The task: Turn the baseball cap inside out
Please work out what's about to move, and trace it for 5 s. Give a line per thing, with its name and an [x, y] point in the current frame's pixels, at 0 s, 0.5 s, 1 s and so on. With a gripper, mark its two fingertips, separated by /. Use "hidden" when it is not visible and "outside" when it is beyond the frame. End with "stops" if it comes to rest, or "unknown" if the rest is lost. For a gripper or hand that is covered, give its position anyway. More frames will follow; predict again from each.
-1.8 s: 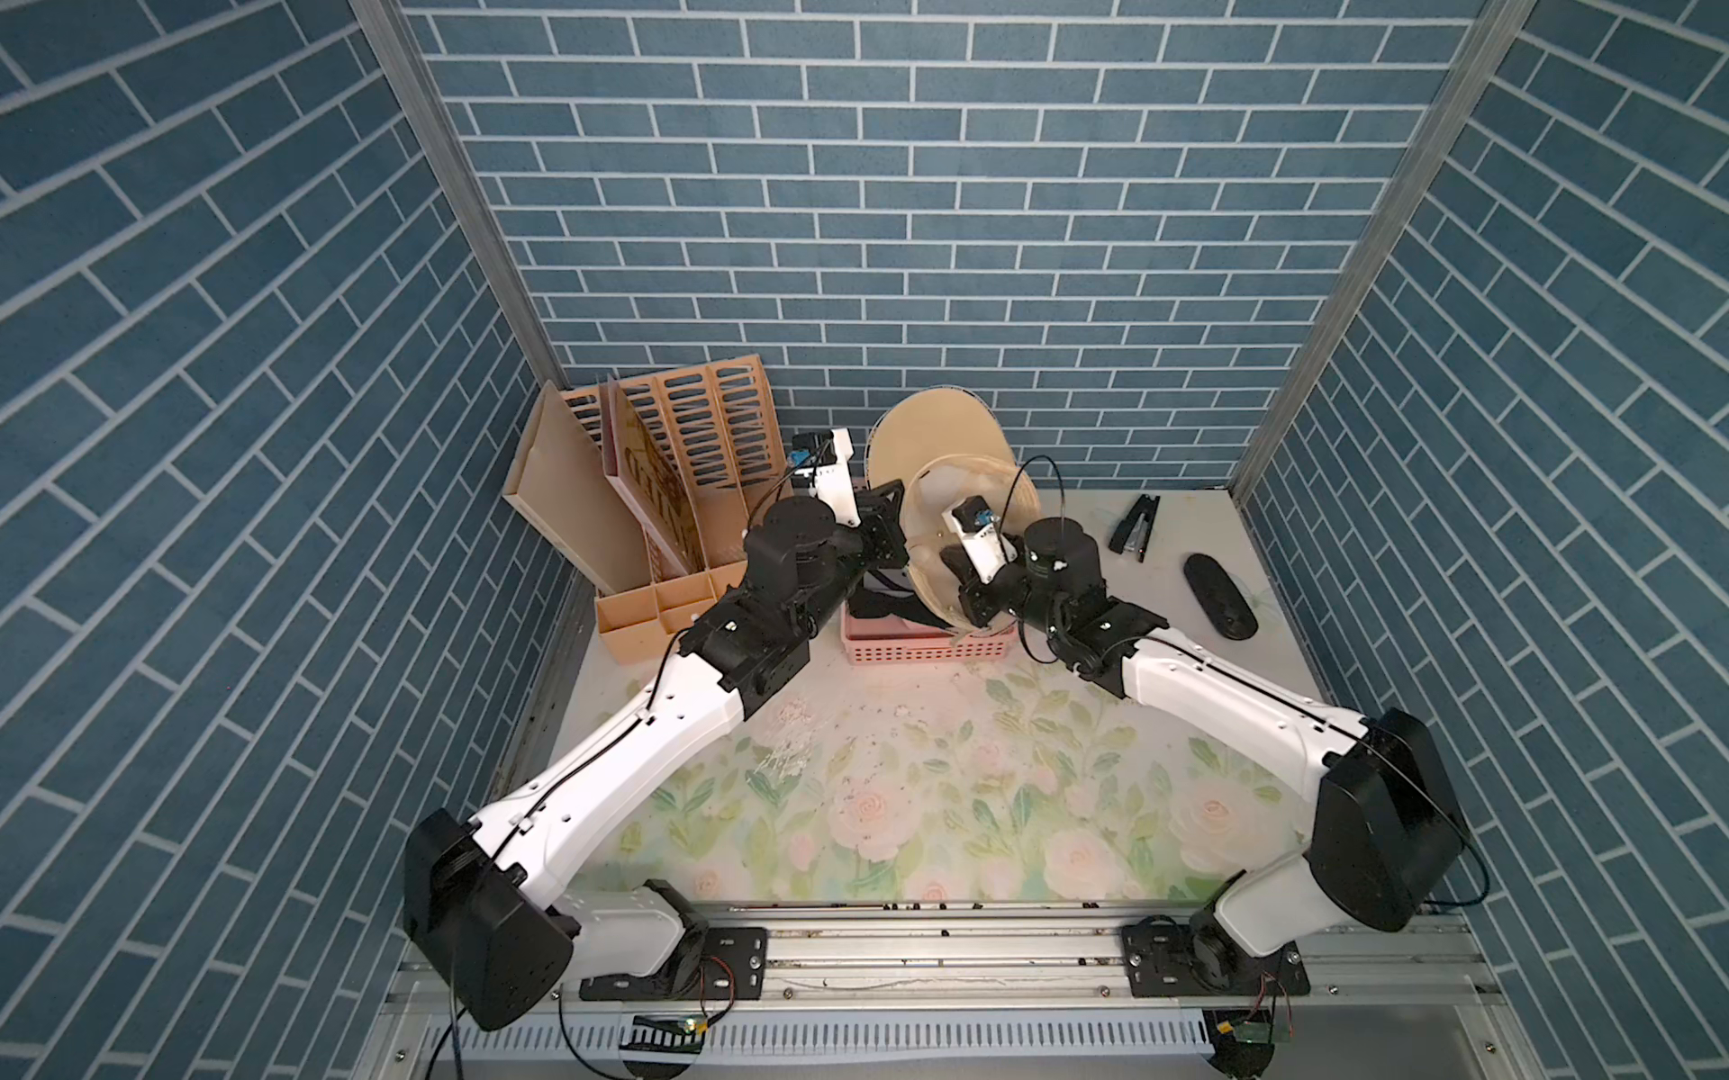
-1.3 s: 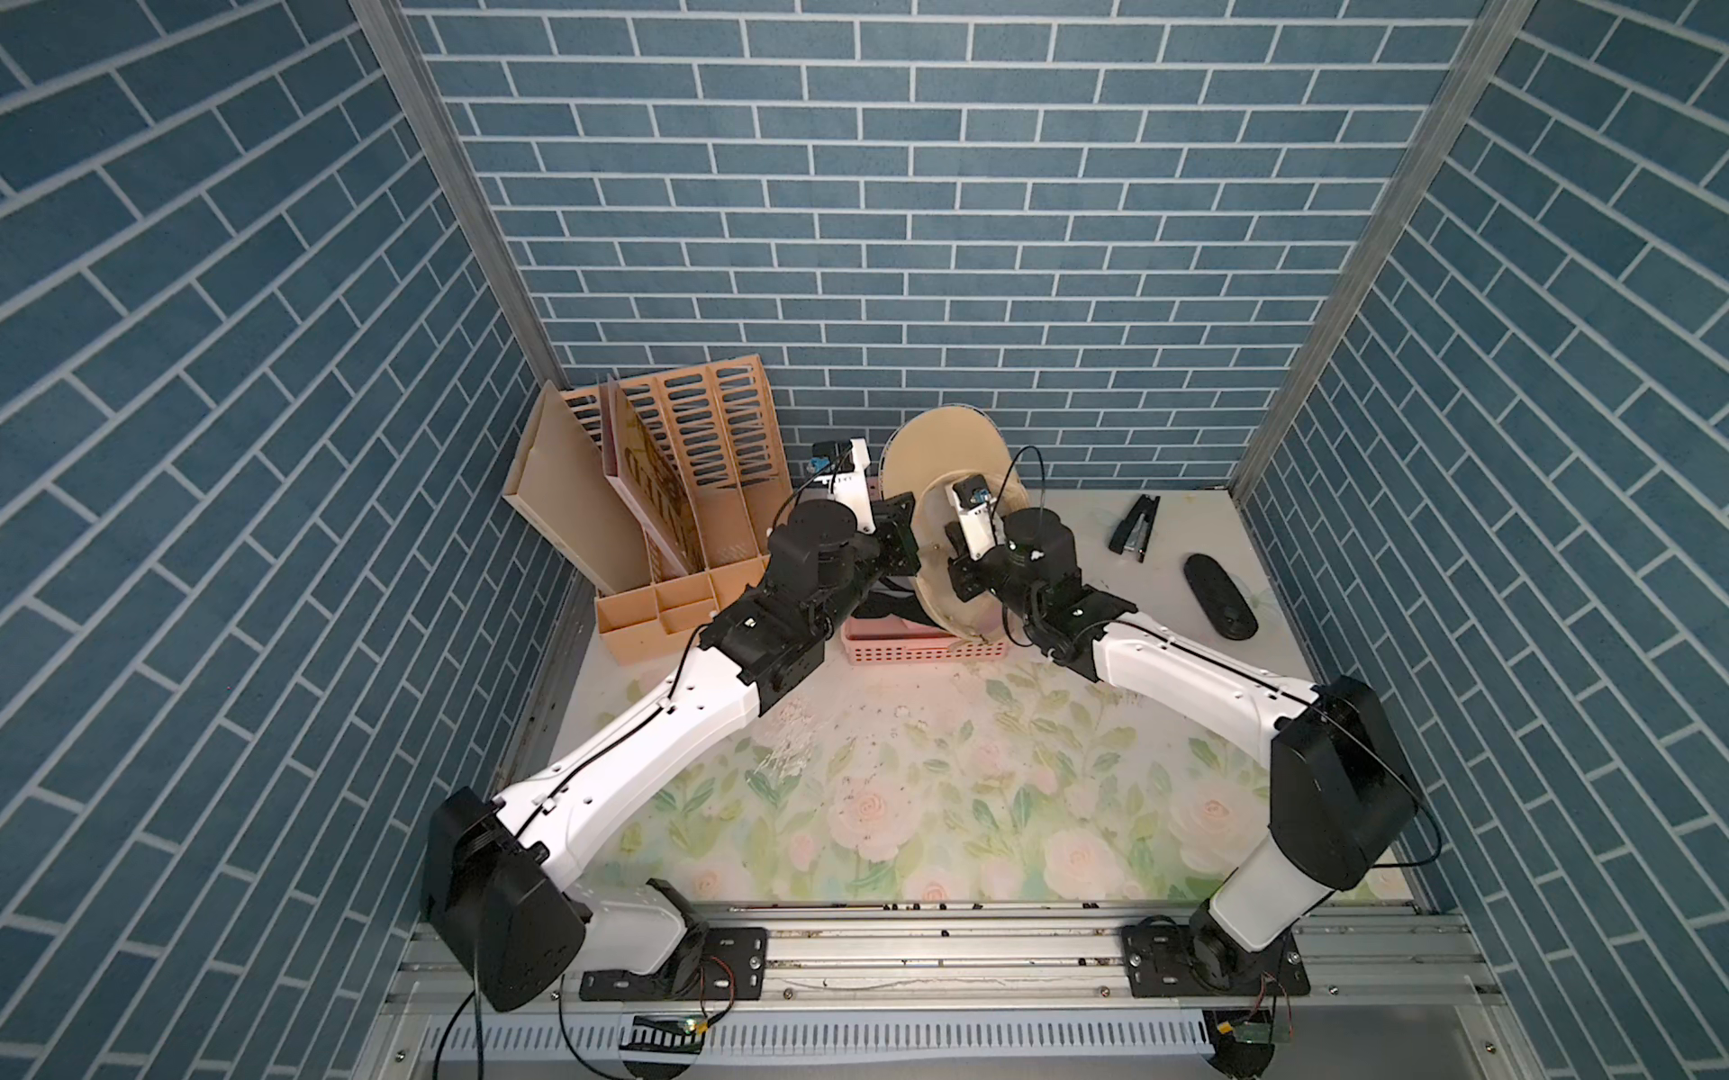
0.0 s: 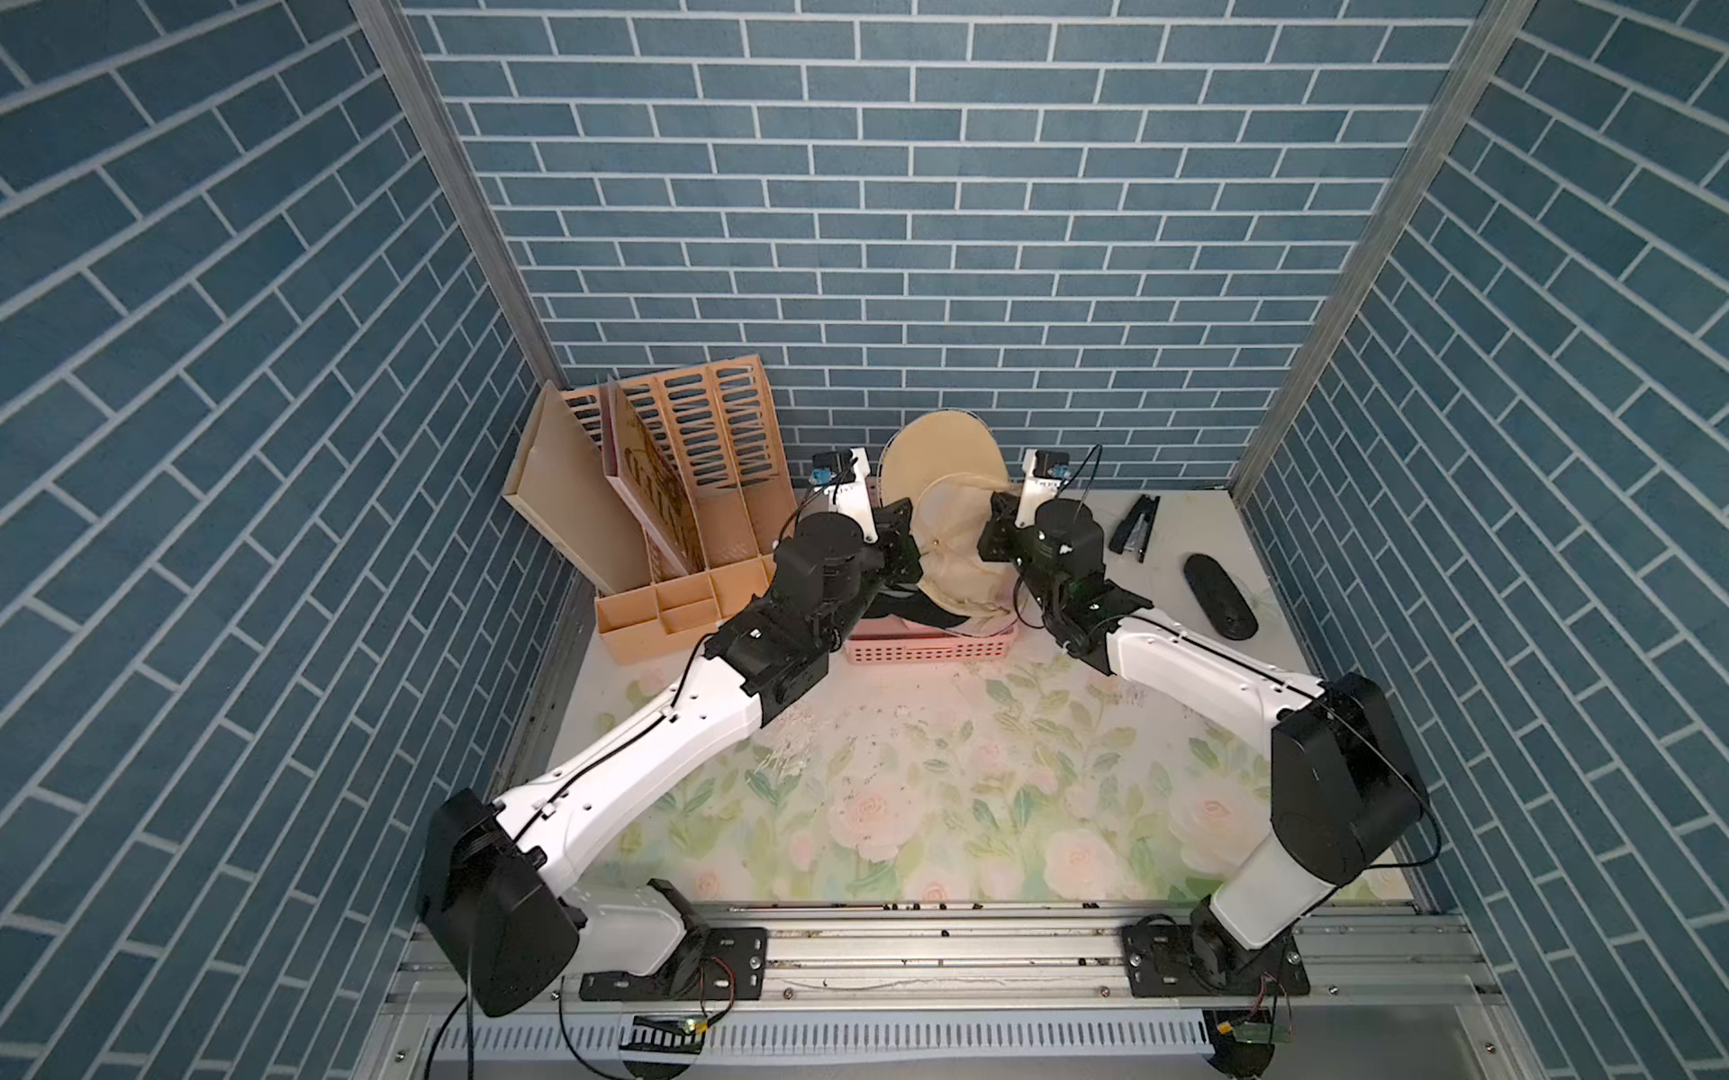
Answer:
beige baseball cap: [951, 516] [955, 515] [958, 514] [962, 513] [948, 515] [976, 513] [1067, 505] [1102, 537] [1104, 534] [1089, 527] [1077, 539]
robot's left gripper: [906, 504]/[910, 504] [916, 496]/[920, 496] [958, 498]/[962, 500] [974, 522]/[977, 524] [978, 546]/[980, 549] [979, 548]/[988, 559] [976, 535]/[1023, 589] [876, 485]/[952, 507] [855, 512]/[929, 526] [846, 518]/[920, 530] [837, 515]/[912, 526]
robot's right gripper: [995, 495]/[997, 495] [1024, 481]/[1067, 482] [1065, 522]/[1107, 539] [1051, 477]/[1081, 502] [1028, 481]/[1046, 506] [1038, 500]/[1039, 502] [1143, 511]/[1143, 512] [1170, 566]/[1170, 568] [1159, 563]/[1160, 565] [1146, 536]/[1147, 538] [1125, 559]/[1125, 561]

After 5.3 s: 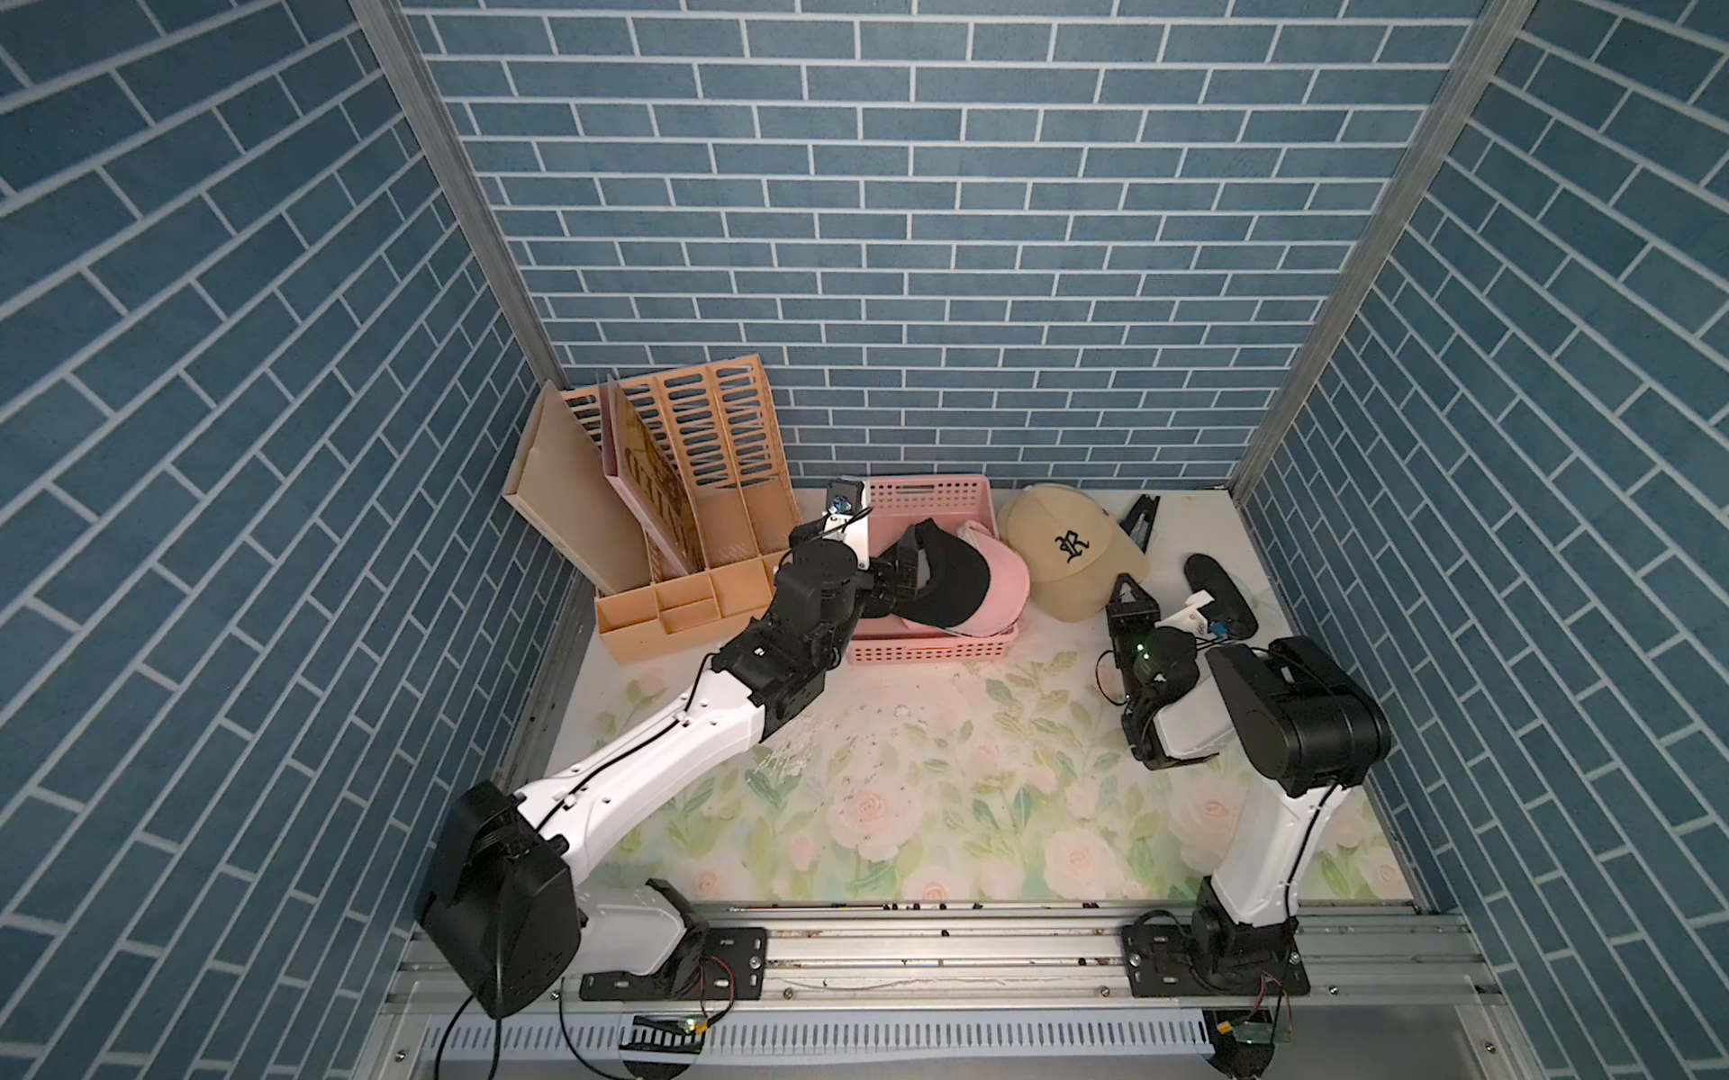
black baseball cap: [929, 578] [929, 578] [929, 578] [930, 577] [932, 577] [934, 576] [934, 574] [933, 570] [932, 567] [932, 553] [935, 521]
robot's left gripper: [836, 518]/[911, 529] [837, 519]/[912, 531] [836, 513]/[912, 525] [816, 500]/[891, 509] [840, 521]/[898, 535] [864, 559]/[904, 601] [875, 573]/[906, 621] [871, 558]/[902, 609] [868, 578]/[895, 627] [883, 584]/[890, 596] [902, 553]/[905, 557]
robot's right gripper: [1122, 576]/[1123, 580] [1101, 595]/[1107, 619] [1081, 617]/[1107, 647] [1075, 626]/[1111, 650] [984, 532]/[1022, 538] [1018, 552]/[1057, 561] [1023, 559]/[1062, 569] [1021, 562]/[1059, 572] [1024, 562]/[1061, 572] [1023, 570]/[1059, 580] [999, 579]/[1036, 573]

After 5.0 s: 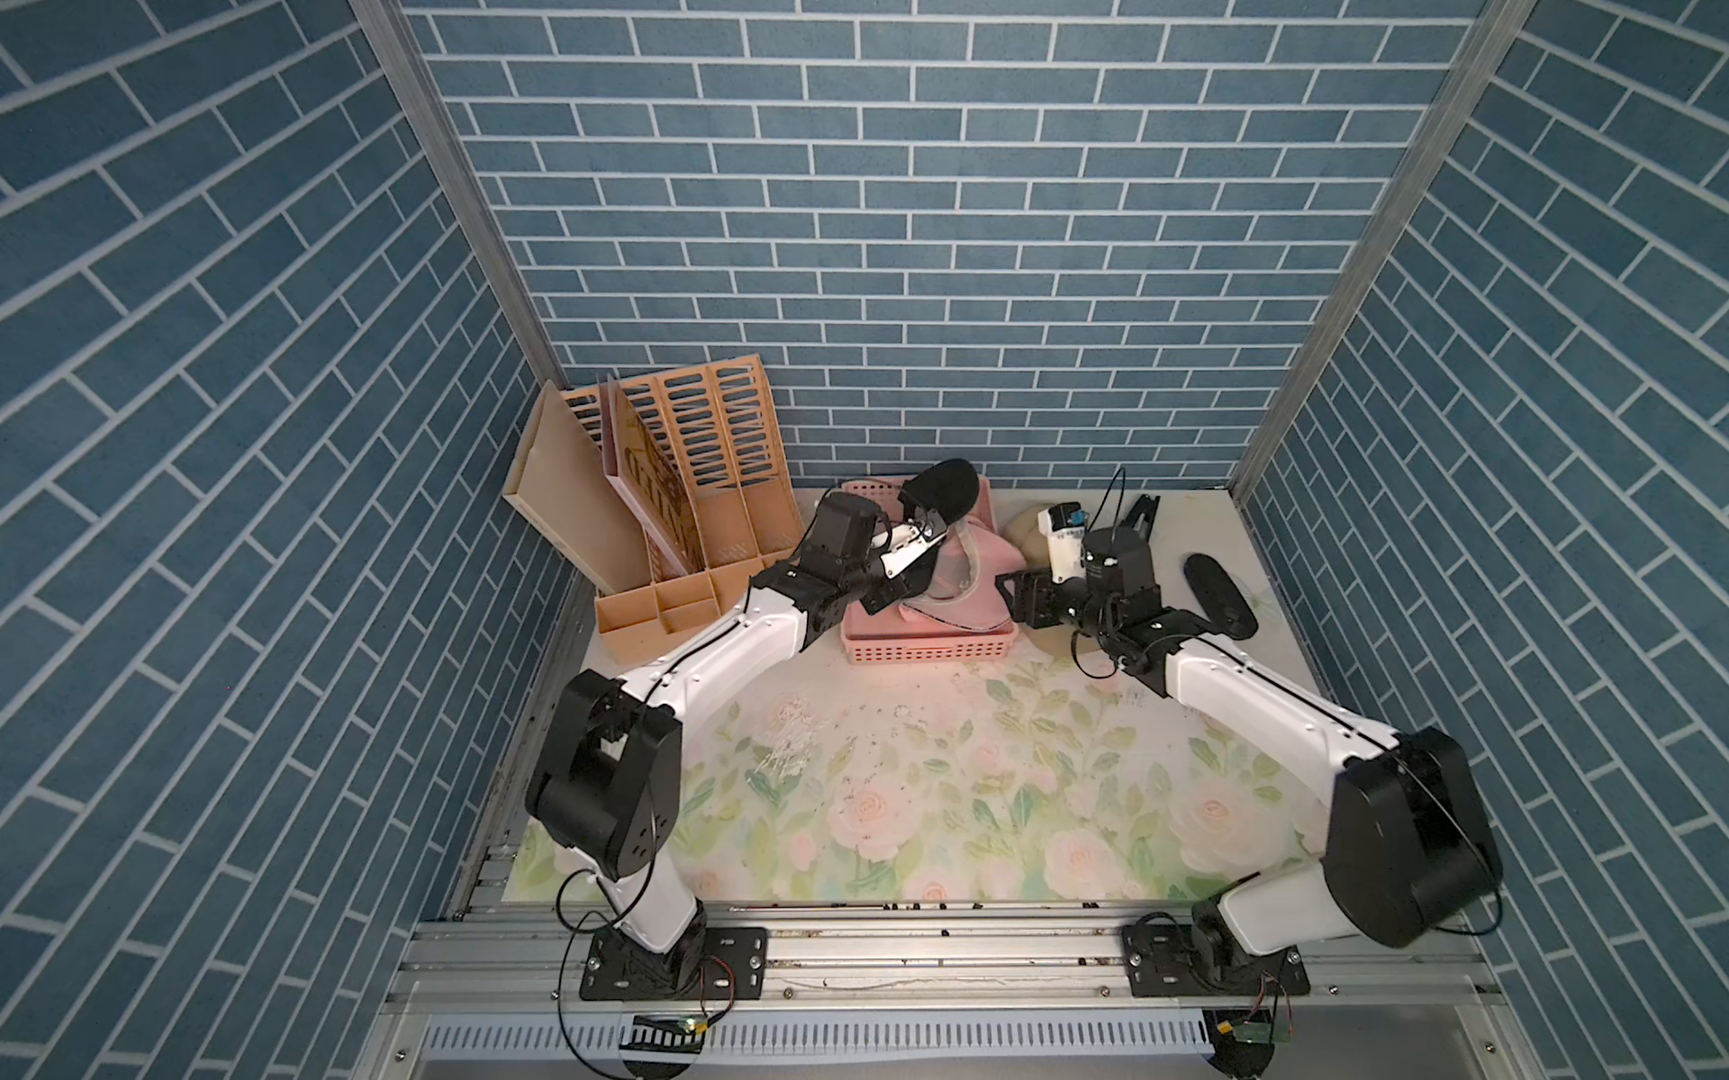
black baseball cap: [935, 521] [967, 553] [960, 546] [977, 503] [983, 498] [975, 512] [986, 546] [986, 574] [997, 568] [994, 536] [963, 529]
robot's left gripper: [902, 553]/[904, 557] [932, 559]/[934, 563] [932, 576]/[934, 580] [940, 558]/[943, 562] [944, 562]/[947, 566] [949, 543]/[980, 601] [906, 491]/[956, 553] [922, 500]/[961, 561] [963, 541]/[970, 554] [962, 533]/[964, 536] [943, 510]/[945, 513]
robot's right gripper: [999, 579]/[1036, 573] [1038, 572]/[1075, 534] [1021, 496]/[1058, 496] [1005, 483]/[1037, 494] [990, 493]/[1007, 500] [1000, 496]/[1002, 496] [1016, 519]/[1018, 518] [1005, 545]/[1006, 543] [995, 551]/[997, 549] [1032, 530]/[1069, 498] [1110, 525]/[1158, 511]

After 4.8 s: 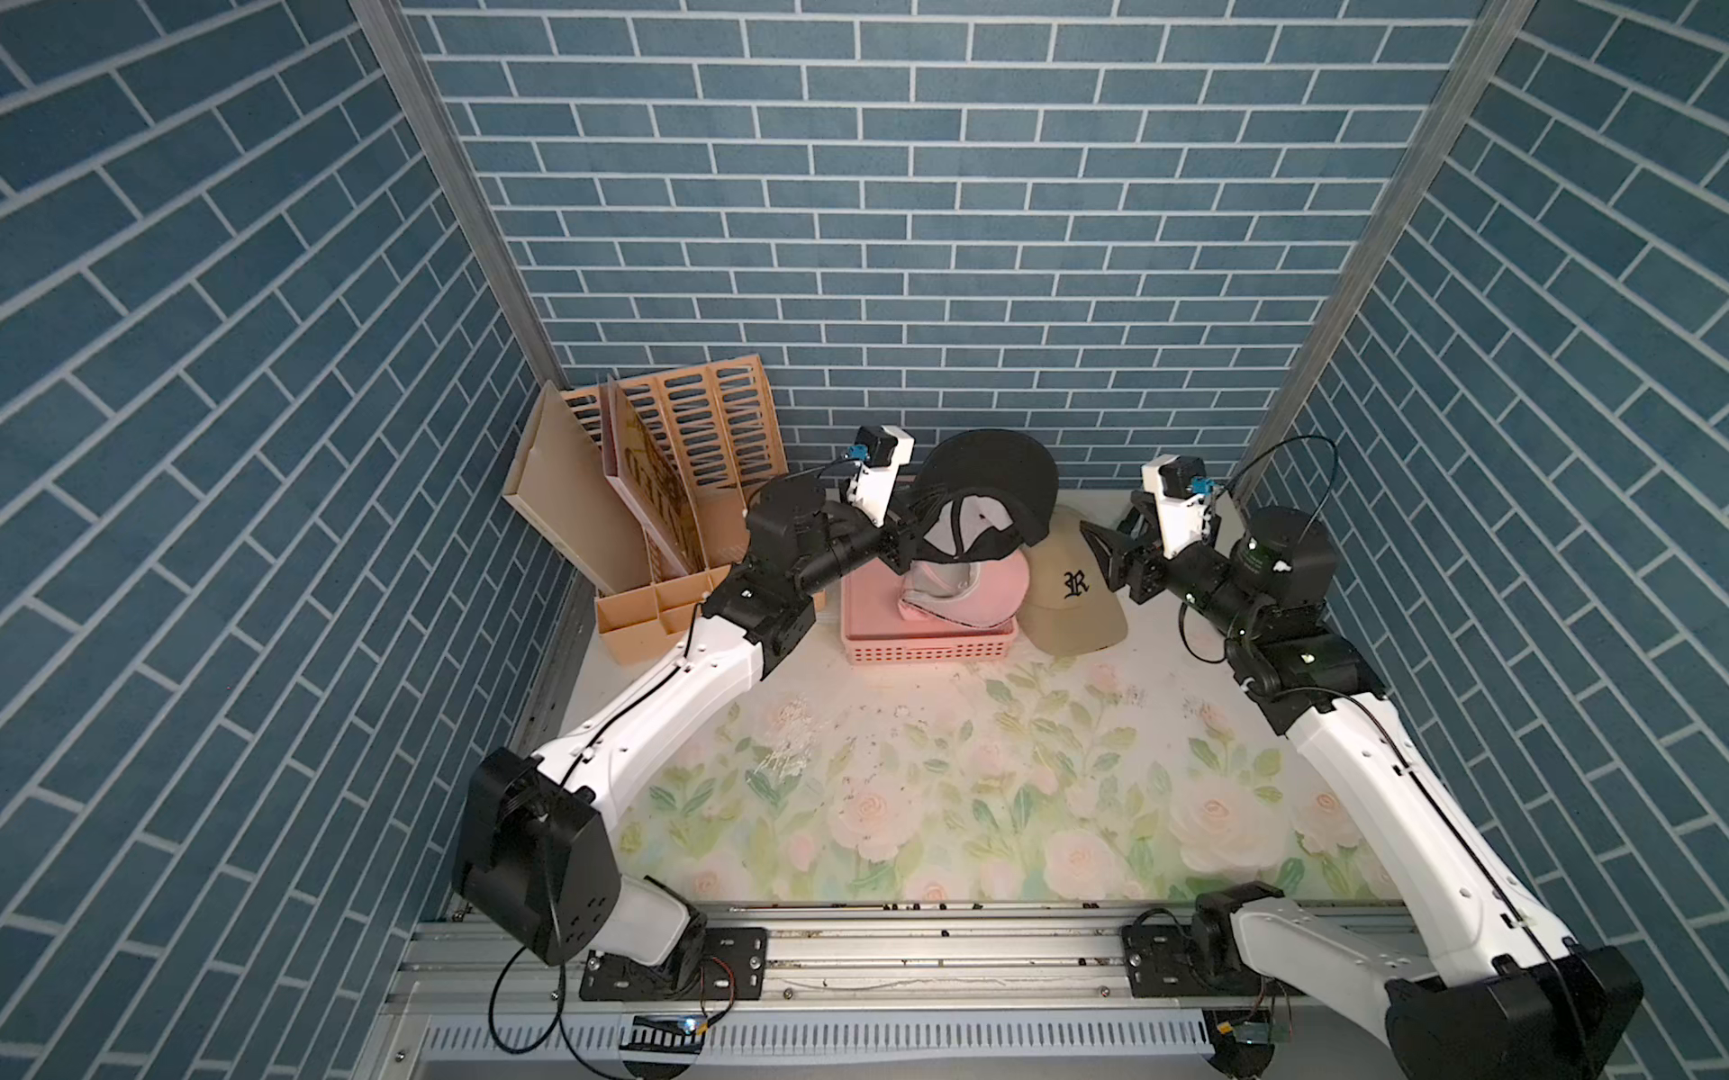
black baseball cap: [978, 497] [953, 567] [975, 594] [979, 603] [992, 626] [994, 625] [1001, 620] [1001, 609] [996, 589] [995, 562] [993, 541]
robot's left gripper: [941, 487]/[944, 490] [939, 579]/[941, 582] [990, 628]/[990, 632] [996, 642]/[996, 646] [1011, 664]/[1011, 667] [1009, 661]/[1009, 664] [1015, 658]/[1015, 662] [1024, 644]/[1024, 648] [972, 566]/[975, 570] [949, 553]/[952, 556] [949, 559]/[952, 563]
robot's right gripper: [1084, 523]/[1133, 497] [1095, 539]/[1135, 528] [1033, 560]/[1063, 533] [997, 568]/[1022, 532] [980, 550]/[998, 516] [1010, 554]/[1030, 516] [980, 574]/[992, 543] [953, 558]/[954, 554] [962, 625]/[964, 619] [1005, 554]/[1019, 541] [1002, 527]/[1022, 522]

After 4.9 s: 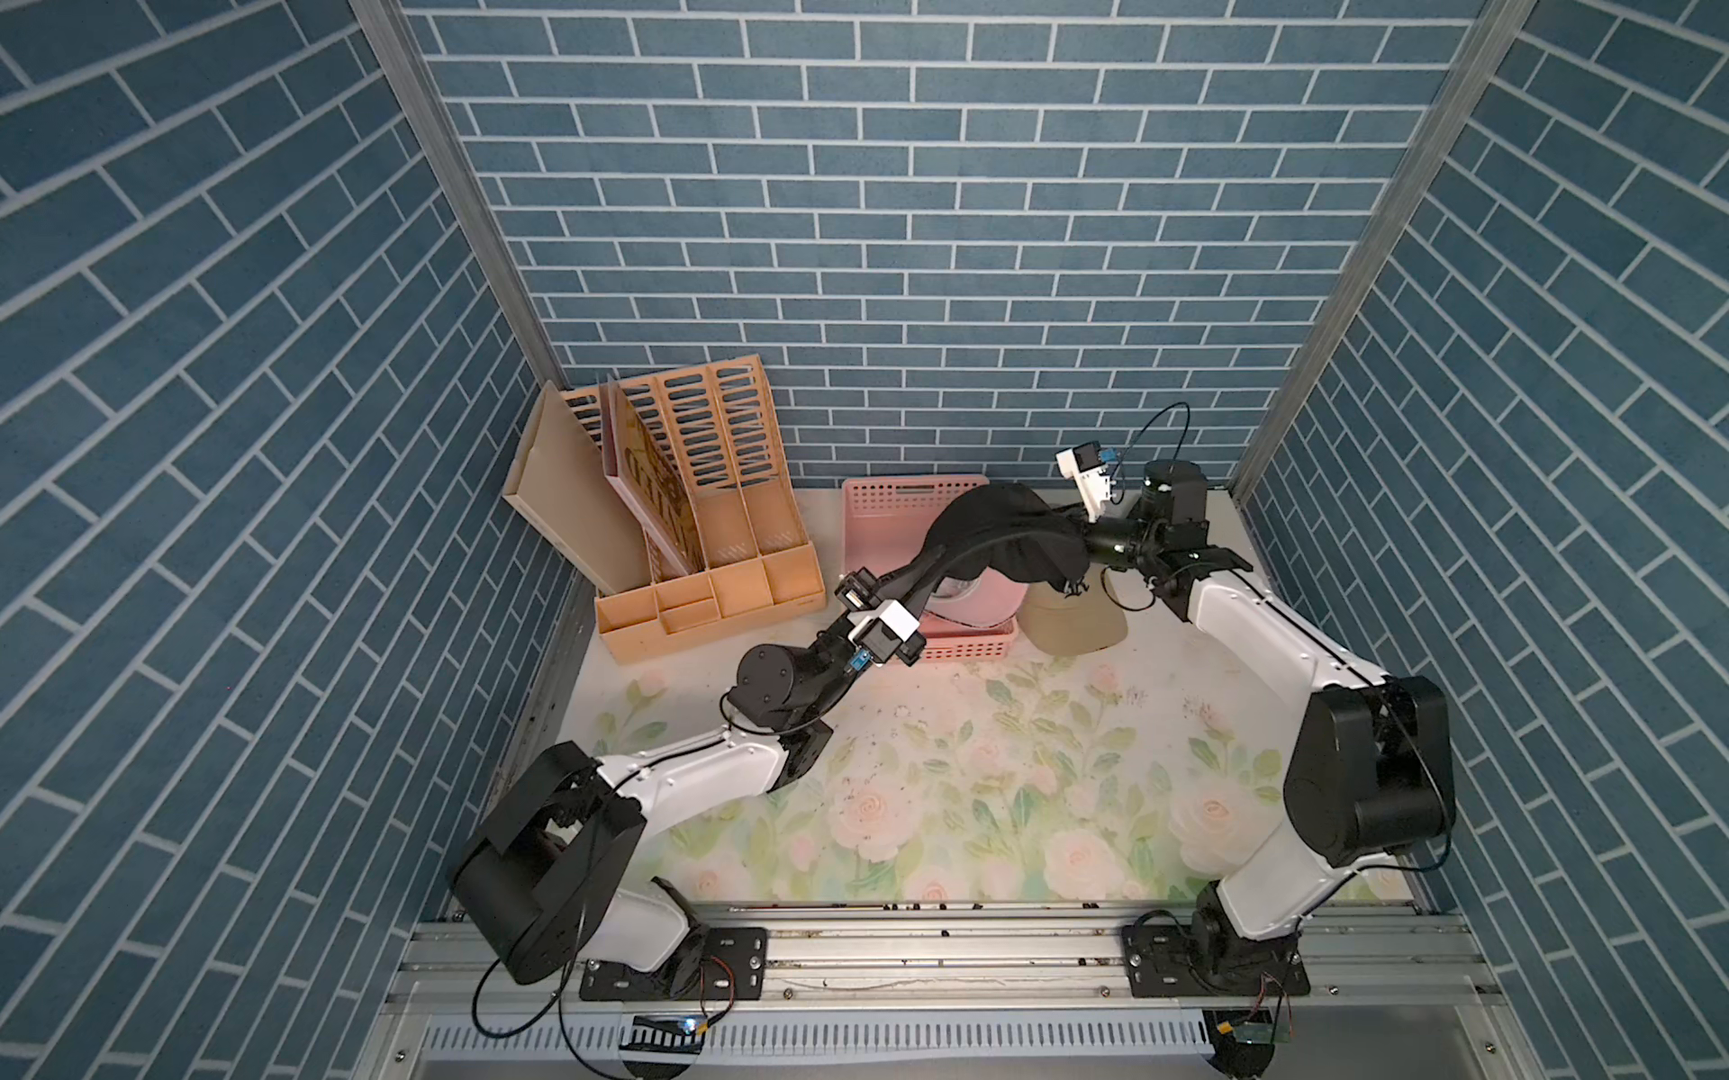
black baseball cap: [994, 540] [992, 545] [993, 561] [986, 599] [964, 625] [950, 643] [966, 575] [960, 508] [959, 510] [950, 510] [951, 529]
robot's left gripper: [944, 551]/[948, 554] [939, 560]/[942, 564] [963, 576]/[964, 581] [967, 603]/[967, 608] [939, 624]/[937, 628] [930, 654]/[928, 658] [933, 541]/[934, 545] [913, 496]/[916, 500] [917, 496]/[919, 500] [896, 484]/[899, 487] [900, 509]/[904, 512]
robot's right gripper: [1005, 530]/[1025, 521] [1013, 516]/[1032, 518] [989, 488]/[1019, 484] [964, 601]/[988, 584] [974, 623]/[986, 598] [1039, 576]/[1058, 552] [1036, 620]/[1056, 587] [1013, 601]/[1036, 560] [997, 548]/[1021, 509] [995, 511]/[998, 509] [986, 573]/[1000, 574]

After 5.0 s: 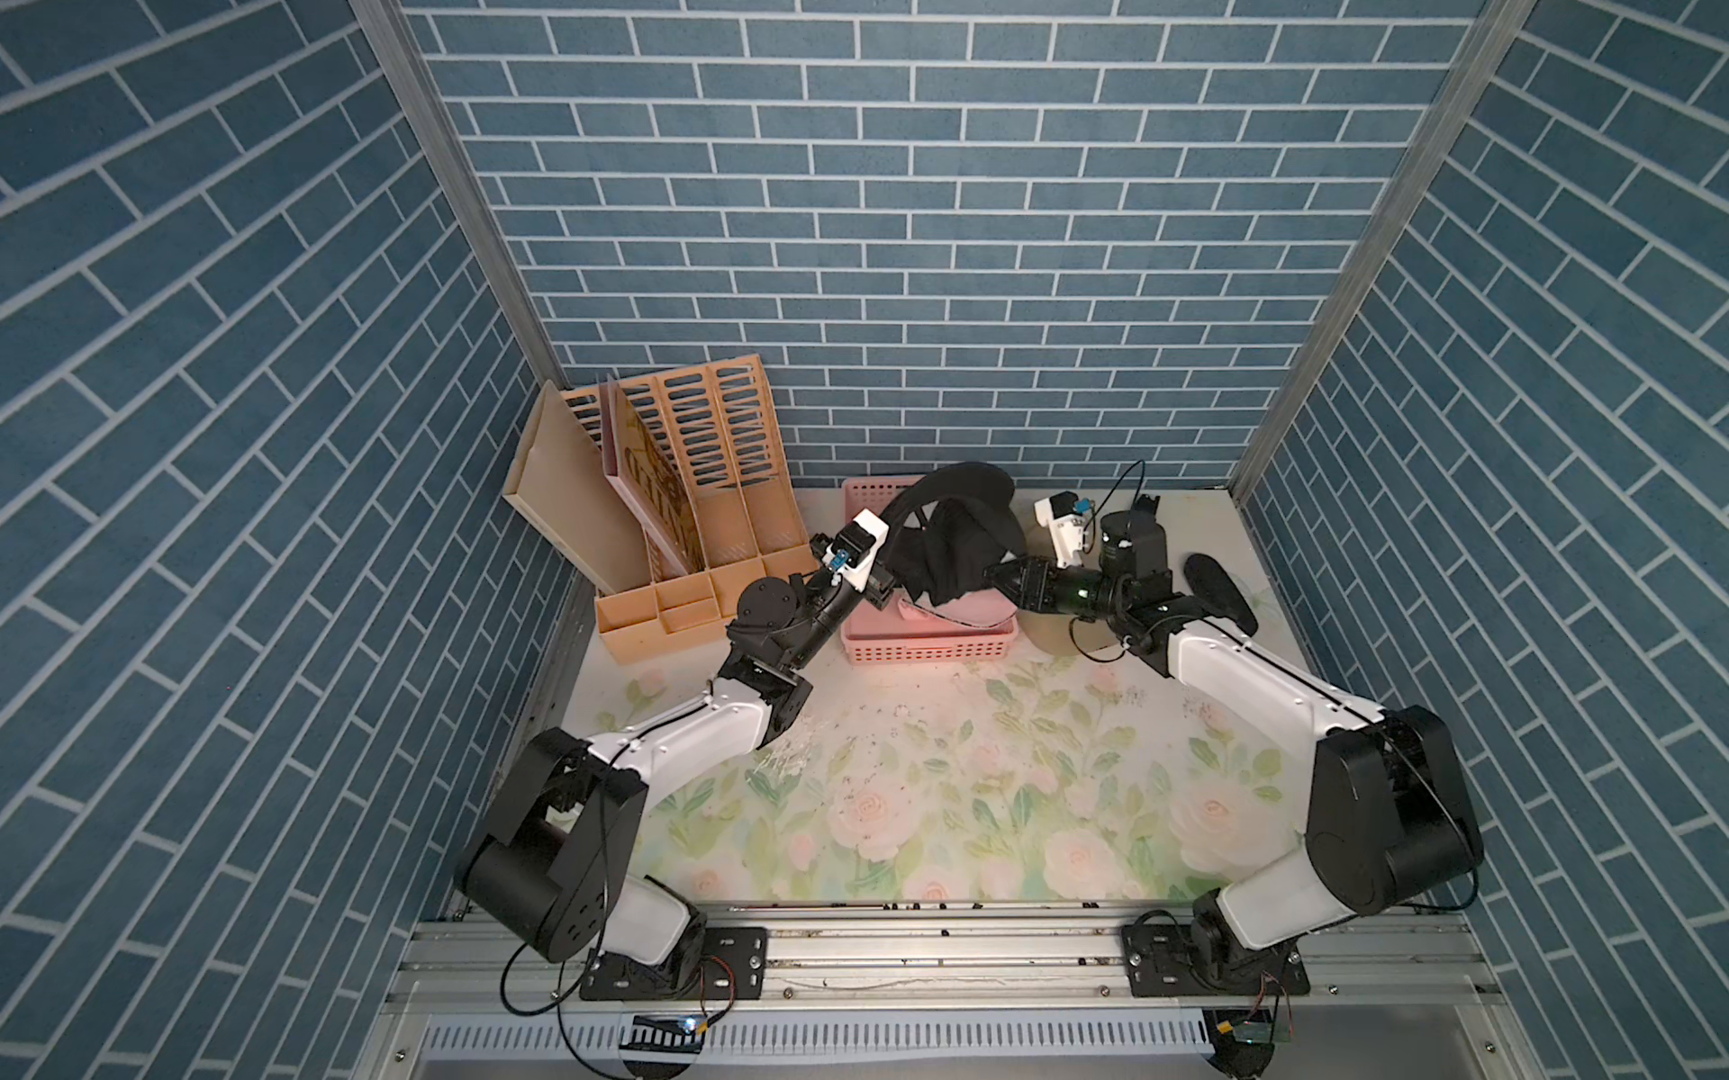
black baseball cap: [951, 529] [940, 491] [983, 475] [935, 445] [909, 429] [906, 438] [915, 451] [940, 470] [965, 490] [976, 503] [984, 515]
robot's left gripper: [901, 509]/[904, 512] [895, 488]/[899, 490] [938, 471]/[942, 473] [888, 432]/[892, 432] [874, 441]/[878, 439] [874, 452]/[877, 449] [852, 447]/[856, 445] [916, 463]/[920, 464] [916, 467]/[920, 468] [942, 474]/[944, 475] [960, 489]/[963, 491]
robot's right gripper: [986, 573]/[1000, 574] [1027, 560]/[1034, 558] [924, 560]/[925, 559] [909, 577]/[938, 553] [889, 575]/[938, 554] [905, 546]/[958, 533] [922, 541]/[931, 536] [925, 627]/[932, 611] [989, 621]/[1018, 589] [1032, 624]/[1057, 590] [1016, 622]/[1035, 588]

